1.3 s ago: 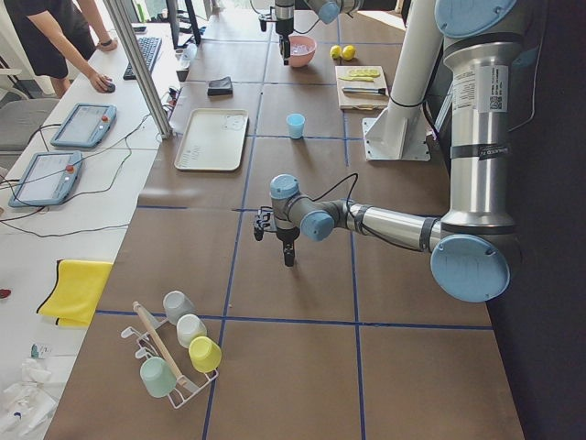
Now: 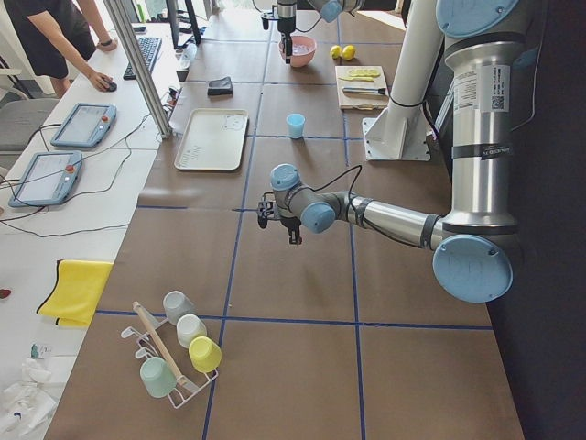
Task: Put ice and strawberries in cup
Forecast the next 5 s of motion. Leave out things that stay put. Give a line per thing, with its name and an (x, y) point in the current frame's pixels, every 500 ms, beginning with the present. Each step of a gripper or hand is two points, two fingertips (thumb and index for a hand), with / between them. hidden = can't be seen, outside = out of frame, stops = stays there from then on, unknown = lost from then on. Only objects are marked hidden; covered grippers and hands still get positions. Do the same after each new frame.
small red strawberry: (295, 241) (293, 206) (292, 170) (290, 146) (287, 133) (285, 119) (288, 118) (292, 117) (295, 117) hidden hidden
human hand on the left: (112, 79)/(114, 86) (111, 79)/(113, 87) (110, 80)/(112, 87) (110, 80)/(112, 87) (110, 80)/(112, 87) (110, 80)/(112, 87) (84, 69)/(85, 77) (58, 59)/(59, 68) (32, 49)/(32, 58) outside outside
robot's left gripper: (297, 244)/(297, 237) (295, 216)/(295, 209) (290, 171)/(289, 166) (293, 145)/(291, 140) (291, 129)/(289, 125) (286, 121)/(284, 117) (294, 119)/(292, 114) (300, 120)/(298, 115) (297, 118)/(291, 103) (293, 127)/(288, 111) (285, 162)/(288, 145)
robot's right gripper: (288, 64)/(285, 54) (290, 58)/(288, 48) (288, 48)/(284, 37) (287, 36)/(283, 26) (287, 31)/(283, 22) (287, 31)/(283, 21) (287, 31)/(283, 21) (287, 30)/(283, 21) (287, 30)/(283, 20) (288, 23)/(284, 13) (287, 11)/(282, 2)

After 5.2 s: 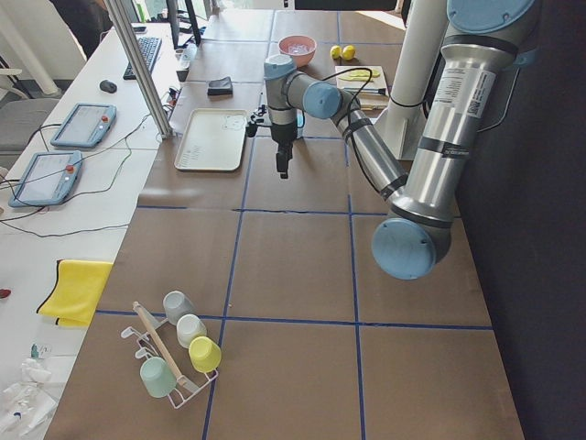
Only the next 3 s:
robot's left gripper: (285, 180)/(290, 162) (286, 230)/(289, 208) (265, 274)/(264, 249) (265, 310)/(270, 280) (280, 314)/(281, 282) (278, 317)/(280, 285) (282, 325)/(283, 292)

